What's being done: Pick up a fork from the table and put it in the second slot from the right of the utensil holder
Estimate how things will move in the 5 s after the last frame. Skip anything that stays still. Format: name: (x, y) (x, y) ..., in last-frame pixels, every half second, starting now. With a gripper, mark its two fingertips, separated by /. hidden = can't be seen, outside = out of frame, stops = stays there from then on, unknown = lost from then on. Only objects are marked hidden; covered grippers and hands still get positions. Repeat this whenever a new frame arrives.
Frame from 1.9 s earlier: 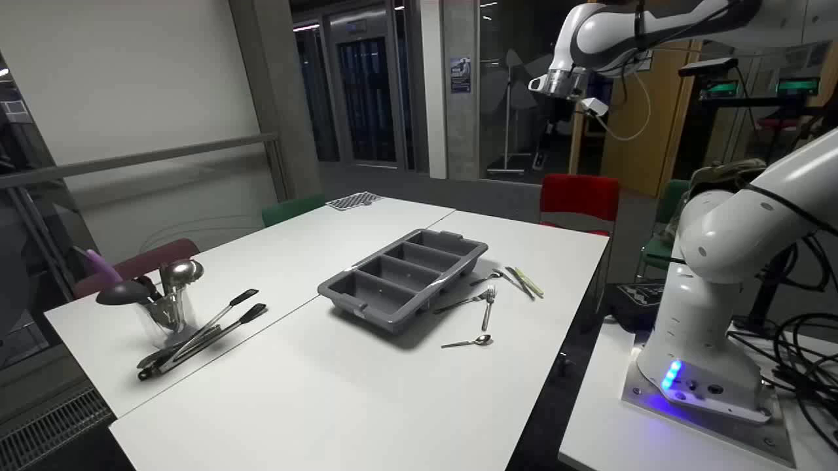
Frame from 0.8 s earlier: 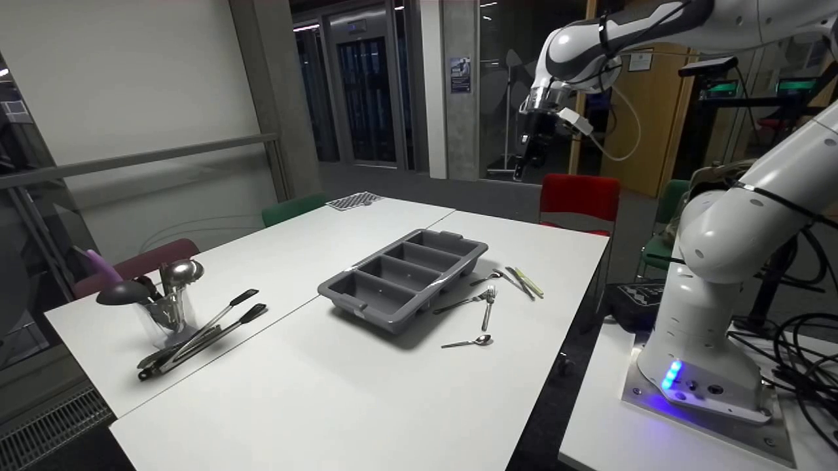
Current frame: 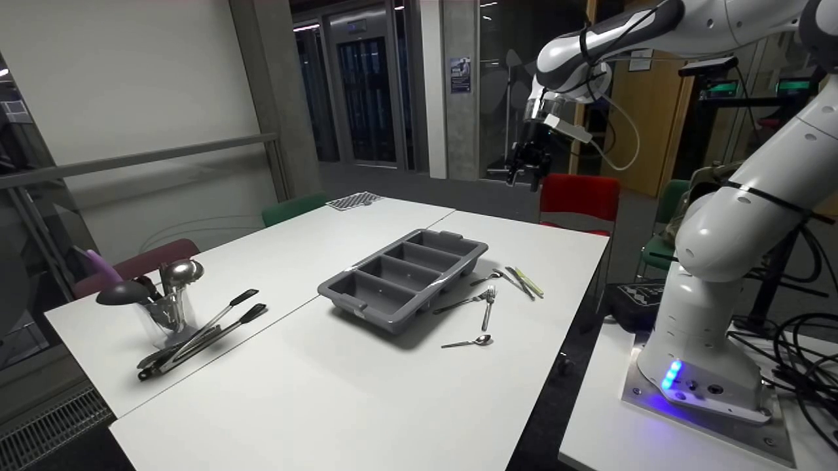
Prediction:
gripper: (532, 191)/(511, 187) (528, 206)/(505, 202) (518, 235)/(491, 233) (511, 245)/(481, 244) (511, 246)/(481, 245) (499, 266)/(469, 264) (501, 278)/(472, 278) (503, 283)/(474, 283) (501, 289)/(473, 289) (498, 293)/(470, 292) (500, 298)/(472, 297)

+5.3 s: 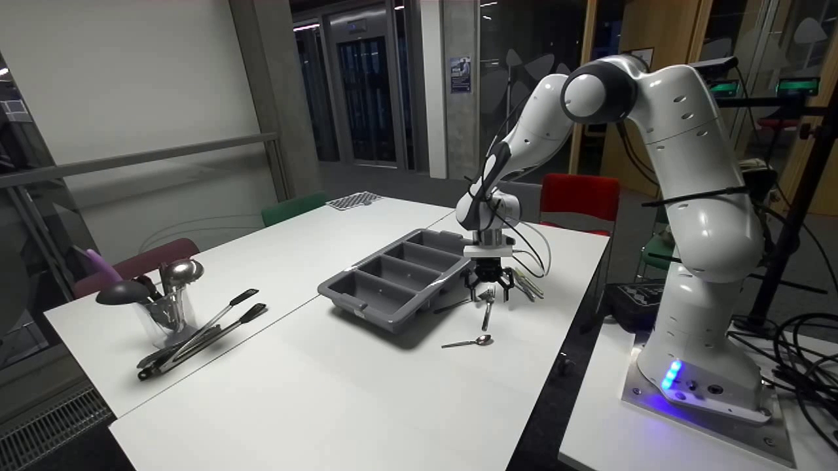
silver fork: (487, 310) (487, 310) (490, 310) (491, 309) (492, 304) (496, 290) (511, 273) (505, 255) (493, 245) (491, 252) (489, 253)
gripper: (505, 301)/(476, 301) (505, 305)/(481, 305) (497, 308)/(489, 308) (494, 308)/(491, 308) (493, 302)/(490, 302) (498, 287)/(495, 287) (511, 266)/(509, 268) (508, 251)/(506, 253) (493, 243)/(492, 244) (488, 252)/(487, 253) (491, 253)/(490, 254)

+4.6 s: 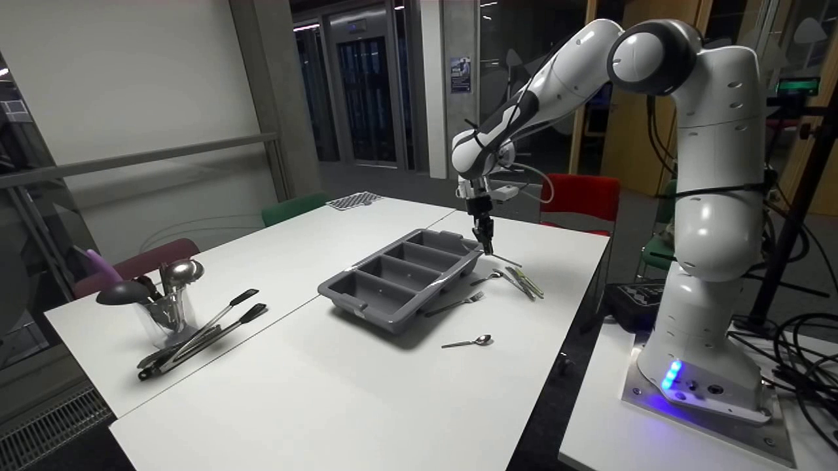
silver fork: (491, 254) (489, 253) (488, 252) (488, 250) (487, 249) (481, 249) (475, 250) (475, 251) (470, 240) (455, 224) (448, 220)
gripper: (490, 253)/(489, 254) (490, 253)/(489, 254) (486, 252)/(485, 252) (485, 251)/(483, 252) (488, 248)/(487, 250) (480, 245)/(480, 247) (476, 248)/(476, 250) (477, 250)/(476, 252) (471, 241)/(470, 242) (454, 221)/(454, 222) (455, 222)/(454, 223)

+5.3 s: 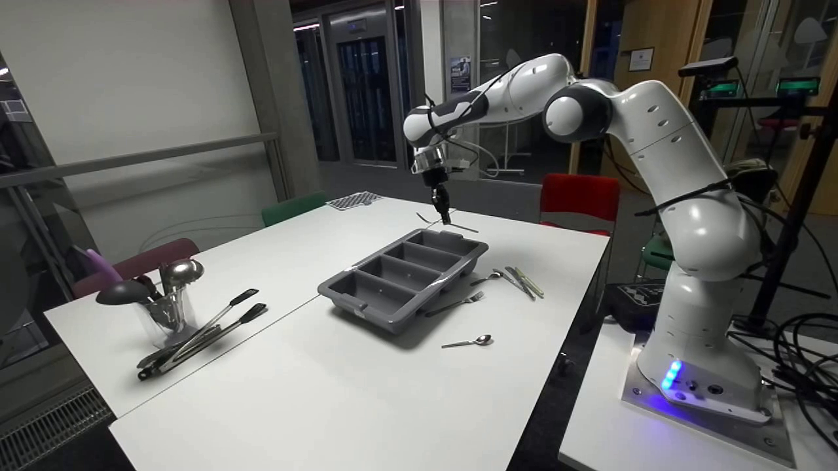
silver fork: (446, 222) (439, 229) (436, 237) (434, 239) hidden hidden hidden hidden hidden hidden hidden
gripper: (448, 224)/(447, 224) (441, 227)/(440, 227) (439, 238)/(438, 239) (436, 239)/(435, 240) (435, 239)/(434, 240) (438, 237)/(431, 240) (438, 225)/(425, 232) (429, 217)/(420, 231) (412, 227)/(404, 241) (418, 234)/(408, 247) (419, 233)/(406, 246)

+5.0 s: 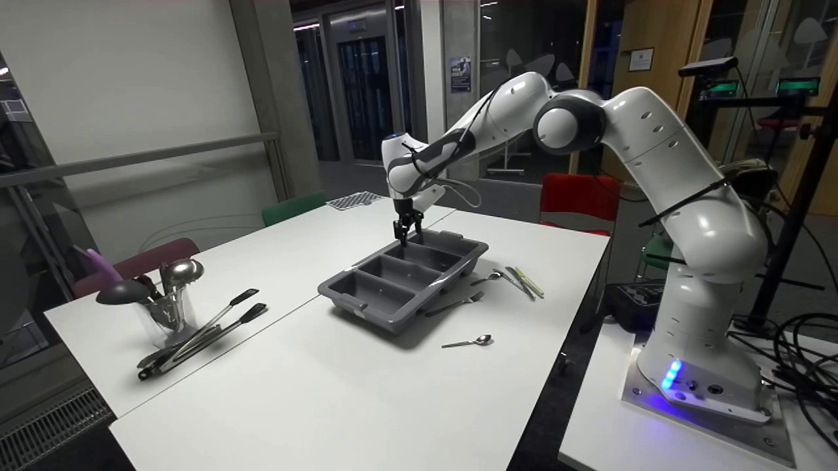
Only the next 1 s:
gripper: (419, 233)/(406, 246) (419, 239)/(403, 254) (427, 250)/(409, 266)

